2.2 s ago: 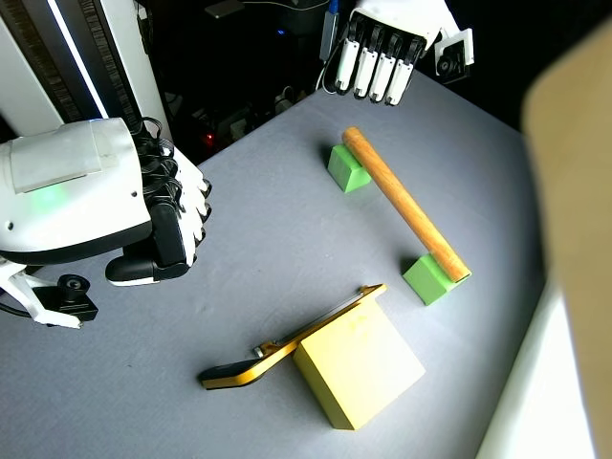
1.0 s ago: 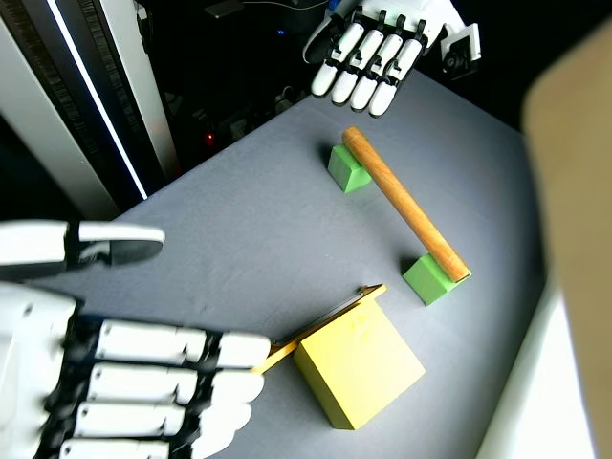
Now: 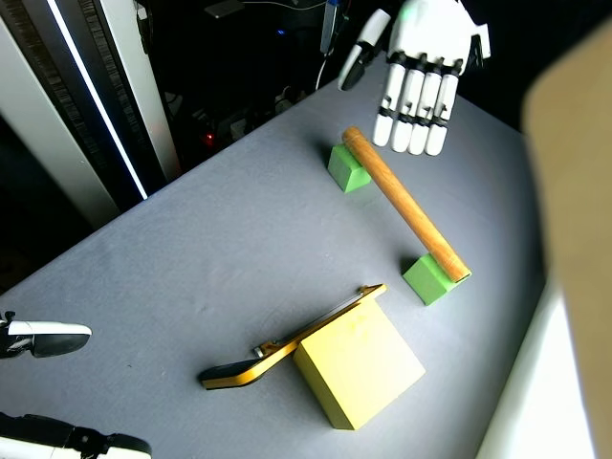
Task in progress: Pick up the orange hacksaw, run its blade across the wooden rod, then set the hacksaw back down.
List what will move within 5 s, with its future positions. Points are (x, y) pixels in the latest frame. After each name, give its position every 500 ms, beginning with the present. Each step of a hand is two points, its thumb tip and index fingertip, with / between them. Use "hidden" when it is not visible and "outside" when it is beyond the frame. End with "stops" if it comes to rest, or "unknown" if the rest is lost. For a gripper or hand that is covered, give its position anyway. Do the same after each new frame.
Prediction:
left robot hand: (89, 334)/(149, 451) (106, 333)/(167, 444) (124, 333)/(186, 436) (144, 333)/(210, 427) (165, 334)/(234, 418) (188, 330)/(260, 406) (215, 323)/(286, 394) (234, 319)/(305, 387) (243, 315)/(313, 383) (247, 317)/(317, 386) (249, 320)/(319, 387)
right robot hand: (343, 87)/(380, 142) (362, 82)/(410, 133) (363, 76)/(415, 126) (338, 69)/(381, 122) (312, 61)/(347, 119) (301, 66)/(334, 125) (307, 85)/(346, 142) (306, 91)/(347, 147) stops

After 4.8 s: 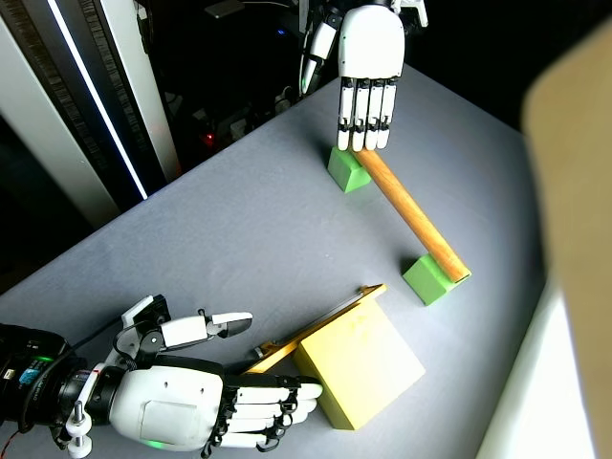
orange hacksaw: (287, 341) (287, 341) (286, 339) (277, 329) (274, 321) (274, 307) (284, 284) (310, 259) (334, 237) (348, 224) (355, 214)
left robot hand: (250, 318)/(319, 388) (249, 323)/(317, 386) (250, 337)/(304, 375) (251, 345)/(274, 346) (250, 331)/(269, 334) (245, 316)/(263, 322) (255, 293)/(270, 300) (279, 266)/(295, 271) (306, 240)/(324, 243) (323, 224)/(341, 227) (331, 214)/(349, 217)

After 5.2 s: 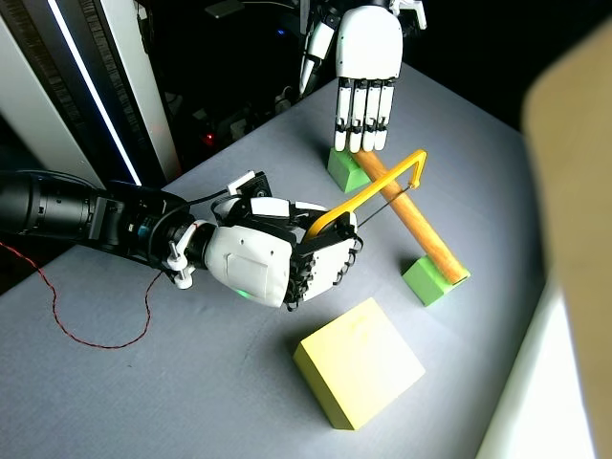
orange hacksaw: (356, 210) (384, 191) (395, 172) (386, 182) (352, 214) (321, 230) (259, 258) (238, 261) (239, 253) (235, 242) (229, 230)
left robot hand: (332, 211)/(350, 214) (361, 193)/(379, 197) (375, 171)/(393, 177) (363, 182)/(383, 187) (325, 217)/(344, 223) (295, 225)/(313, 233) (233, 253)/(248, 263) (212, 257)/(225, 267) (210, 251)/(223, 260) (205, 235)/(233, 281) (203, 215)/(240, 304)

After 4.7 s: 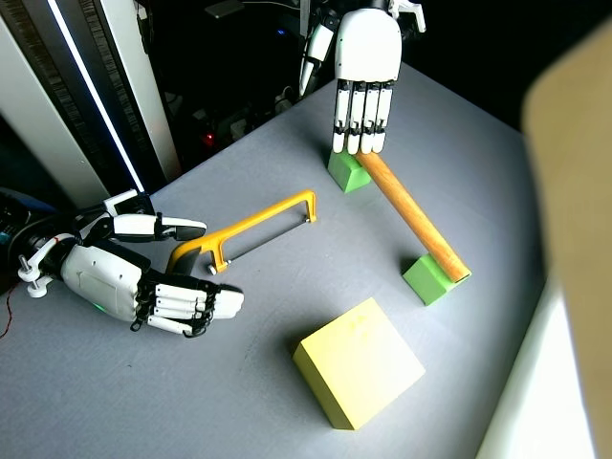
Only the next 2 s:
orange hacksaw: (234, 239) (225, 224) stops
left robot hand: (205, 228)/(241, 297) (203, 207)/(239, 309) (207, 181)/(245, 244) (211, 155)/(251, 180) (215, 129)/(257, 116)
right robot hand: (302, 94)/(338, 150) (302, 94)/(338, 150) (314, 95)/(343, 139) (326, 96)/(348, 128) (338, 98)/(354, 117)

